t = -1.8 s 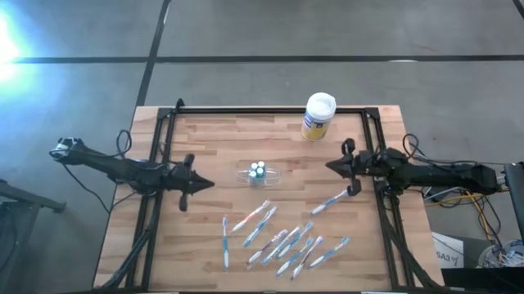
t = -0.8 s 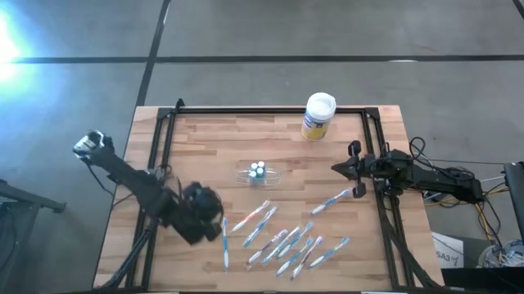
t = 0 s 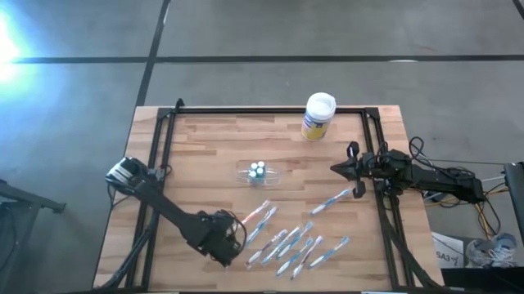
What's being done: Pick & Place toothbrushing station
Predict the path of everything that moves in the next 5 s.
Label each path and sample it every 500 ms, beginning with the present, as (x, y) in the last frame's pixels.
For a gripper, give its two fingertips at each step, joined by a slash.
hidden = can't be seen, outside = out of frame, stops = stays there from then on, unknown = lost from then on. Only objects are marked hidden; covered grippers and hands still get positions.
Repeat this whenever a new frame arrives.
blue and white toothbrush: hidden (226, 244) (221, 238) (220, 214) (220, 191) (219, 193) (209, 182) (200, 173) (201, 175) (201, 175) (202, 169)
robot's left gripper: (221, 232)/(231, 241) (222, 232)/(232, 241) (220, 230)/(225, 236) (224, 223)/(225, 224) (229, 181)/(229, 181) (224, 189)/(224, 189) (208, 169)/(208, 169) (202, 173)/(202, 173) stops

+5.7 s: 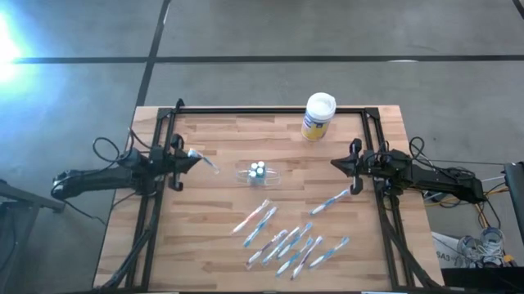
blue and white toothbrush: (204, 160) (215, 155) (232, 161) (239, 163) (246, 167) (247, 165) (248, 166) (248, 163) stops
robot's left gripper: (203, 157)/(203, 157) (215, 153)/(215, 153) (227, 154)/(227, 154) (238, 157)/(238, 157) (246, 161)/(246, 161) (247, 159)/(248, 161) (245, 156)/(247, 164) (239, 151)/(241, 162) (217, 154)/(217, 161) (211, 161)/(211, 161) (207, 164)/(207, 164)

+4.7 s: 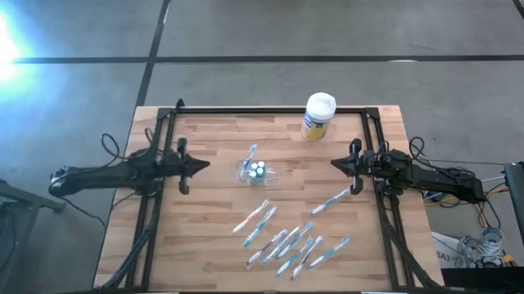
robot's left gripper: (209, 163)/(209, 164) (208, 165)/(208, 165) (209, 166)/(209, 166) (209, 167)/(209, 168) (209, 167)/(209, 167) (225, 164)/(225, 164) (253, 194)/(253, 194) (252, 201)/(253, 211) (253, 205)/(255, 216) (255, 208)/(257, 218) (254, 210)/(256, 221)

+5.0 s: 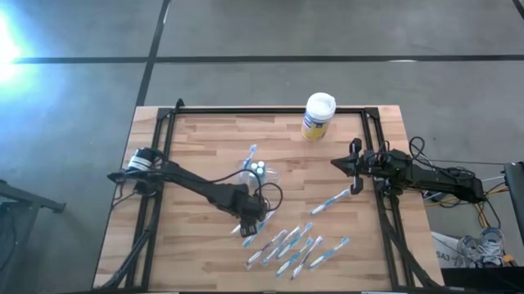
orange and white toothbrush: (251, 216) (250, 215) (248, 213) (246, 205) (237, 190) (215, 181) (201, 180) (200, 179) (200, 178) (200, 177) (200, 165)
robot's left gripper: (254, 210)/(256, 221) (253, 212)/(255, 222) (254, 217)/(254, 218) (250, 206)/(250, 206) (232, 185)/(232, 185) (210, 180)/(210, 180) (196, 181)/(196, 181) (200, 181)/(200, 181) (200, 181)/(200, 181) (200, 180)/(200, 181) (197, 168)/(197, 168)

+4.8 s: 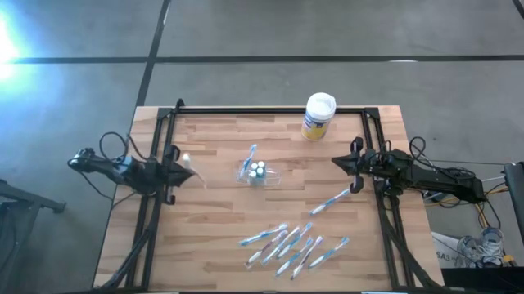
orange and white toothbrush: (195, 171) (208, 156) (240, 151) (246, 157) (247, 159) stops
robot's left gripper: (196, 173)/(196, 173) (213, 161)/(213, 161) (235, 152)/(235, 152) (246, 157)/(246, 157) (247, 160)/(247, 160) (247, 160)/(248, 161) (247, 159)/(250, 166) (233, 163)/(234, 172) (214, 166)/(214, 166) (209, 167)/(209, 168) (207, 165)/(207, 166)

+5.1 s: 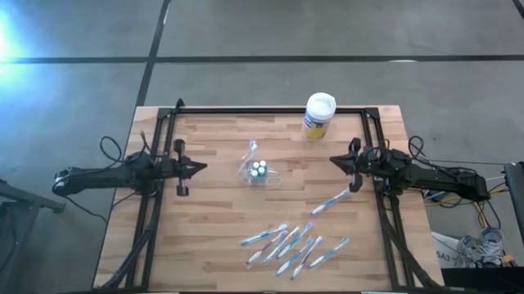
blue and white toothbrush: (331, 202) (331, 202) (331, 202) hidden (330, 201) (325, 199) (319, 200) (318, 200) (318, 200) (318, 200) (318, 194)
robot's right gripper: (330, 159)/(330, 159) (326, 145)/(326, 145) (316, 177)/(316, 177) (328, 207)/(328, 207) (344, 205)/(345, 205) (336, 184)/(336, 184) (309, 174)/(309, 174) (303, 185)/(307, 182) (307, 196)/(315, 190) (309, 200)/(315, 195) (312, 192)/(312, 192)

